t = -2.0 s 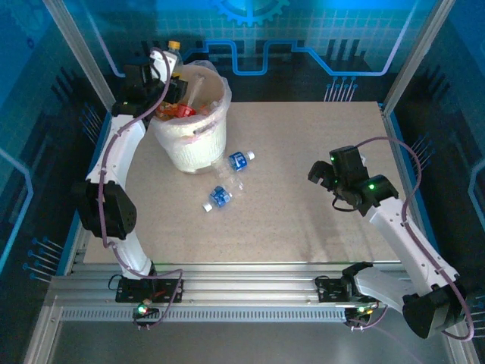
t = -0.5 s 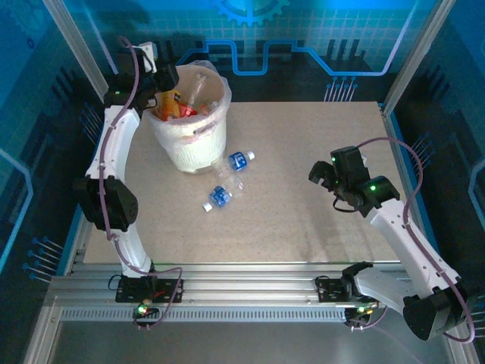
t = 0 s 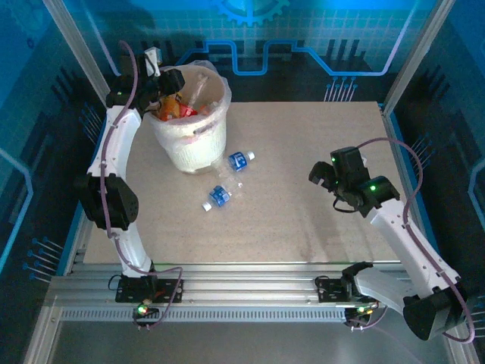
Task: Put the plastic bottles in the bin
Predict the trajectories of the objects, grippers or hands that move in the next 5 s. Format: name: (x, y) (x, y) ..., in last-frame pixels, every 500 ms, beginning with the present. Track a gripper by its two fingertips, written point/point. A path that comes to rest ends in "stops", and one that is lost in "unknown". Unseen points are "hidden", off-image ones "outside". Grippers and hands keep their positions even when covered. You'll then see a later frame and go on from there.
blue-label clear water bottle: (224, 194) (224, 194) (224, 194) (224, 194) (224, 194) (224, 194) (224, 195) (230, 190) (235, 152) (192, 90) (181, 76)
robot's left gripper: (167, 80)/(179, 76) (162, 77)/(182, 74) (197, 142)/(225, 153) (212, 173)/(237, 187) (209, 176)/(230, 190) (210, 182)/(228, 195) (213, 188)/(229, 198) (221, 194)/(234, 203) (230, 147)/(246, 153) (177, 86)/(194, 85) (170, 79)/(186, 75)
robot's right gripper: (322, 170)/(347, 186) (323, 170)/(348, 186) (327, 172)/(352, 189) (327, 173)/(352, 190) (326, 175)/(351, 192) stops

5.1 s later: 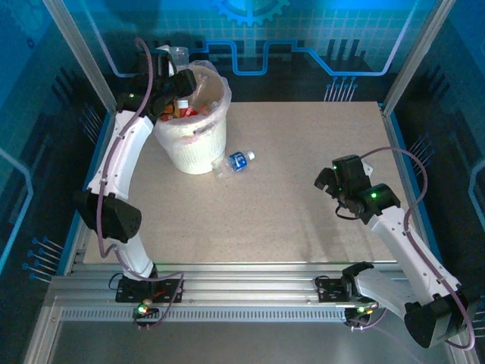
blue-label clear water bottle: (180, 76) (184, 96) (185, 97) (187, 98) (191, 99) (192, 102) (190, 105) (189, 106) hidden (189, 106) (189, 106)
robot's left gripper: (170, 82)/(185, 77) (169, 92)/(192, 86) (167, 89)/(184, 84) (159, 87)/(174, 83) (173, 85)/(187, 81) (192, 78)/(203, 76) (194, 89)/(203, 88) (192, 83)/(210, 84) (233, 99)/(255, 110) (241, 133)/(263, 149) (241, 140)/(260, 157)
robot's right gripper: (329, 176)/(353, 194) (328, 176)/(352, 194) (326, 177)/(350, 194) (324, 177)/(349, 194) (323, 177)/(348, 194) (323, 177)/(347, 194) (323, 177)/(347, 194) (323, 177)/(348, 194) (334, 175)/(359, 193) (349, 179)/(374, 199) (351, 179)/(376, 200)

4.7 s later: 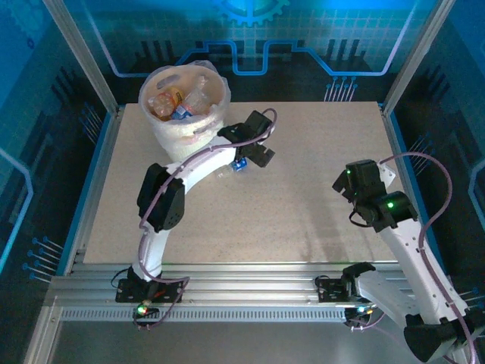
blue-label clear water bottle: (234, 165) (234, 165) (233, 165) (234, 165) (238, 168) (240, 169) (239, 171) (246, 159) (252, 146) (237, 104) (219, 67)
robot's left gripper: (242, 137)/(263, 153) (238, 142)/(257, 159) (229, 145)/(247, 162) (226, 155)/(243, 168) (231, 161)/(244, 171) (233, 165)/(246, 175) (232, 168)/(244, 176) (234, 166)/(246, 174) (245, 140)/(259, 148) (246, 105)/(262, 114) (199, 52)/(217, 62)

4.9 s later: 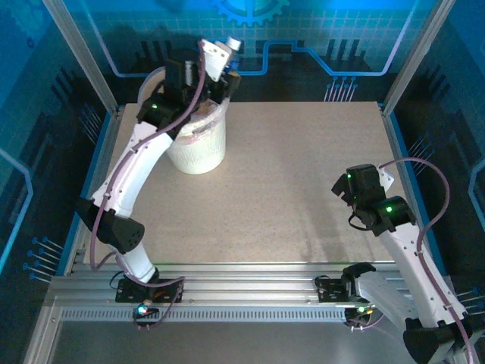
blue-label clear water bottle: (225, 70) (194, 56) (177, 55) (178, 69) (192, 76) (194, 78) (194, 83) (194, 88) (194, 93) stops
robot's left gripper: (213, 62)/(230, 72) (166, 32)/(184, 42) (168, 44)/(183, 55) (175, 59)/(187, 70) (180, 66)/(194, 82) (183, 68)/(197, 84) (177, 42)/(197, 59) (208, 52)/(227, 67) (204, 63)/(223, 77) (197, 67)/(216, 81) (191, 50)/(218, 64)
robot's right gripper: (348, 182)/(373, 202) (346, 180)/(370, 200) (346, 180)/(370, 200) (342, 179)/(366, 199) (340, 179)/(364, 198) (340, 178)/(364, 197) (336, 173)/(361, 192) stops

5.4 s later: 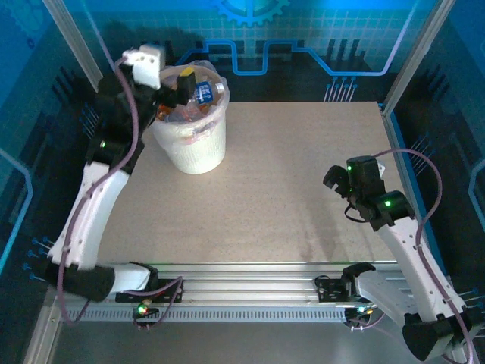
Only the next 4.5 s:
robot's left gripper: (146, 58)/(184, 66) (117, 148)/(151, 142) (125, 184)/(155, 176) (126, 185)/(154, 176) (136, 179)/(163, 172) (148, 174)/(174, 171) (156, 166)/(181, 165) stops
robot's right gripper: (338, 173)/(363, 191) (341, 182)/(367, 198) (340, 185)/(366, 200) (330, 171)/(358, 178) (328, 163)/(357, 166) (326, 162)/(355, 163) (323, 165)/(351, 166) (318, 171)/(344, 170) (319, 167)/(345, 166) (319, 166)/(346, 166)

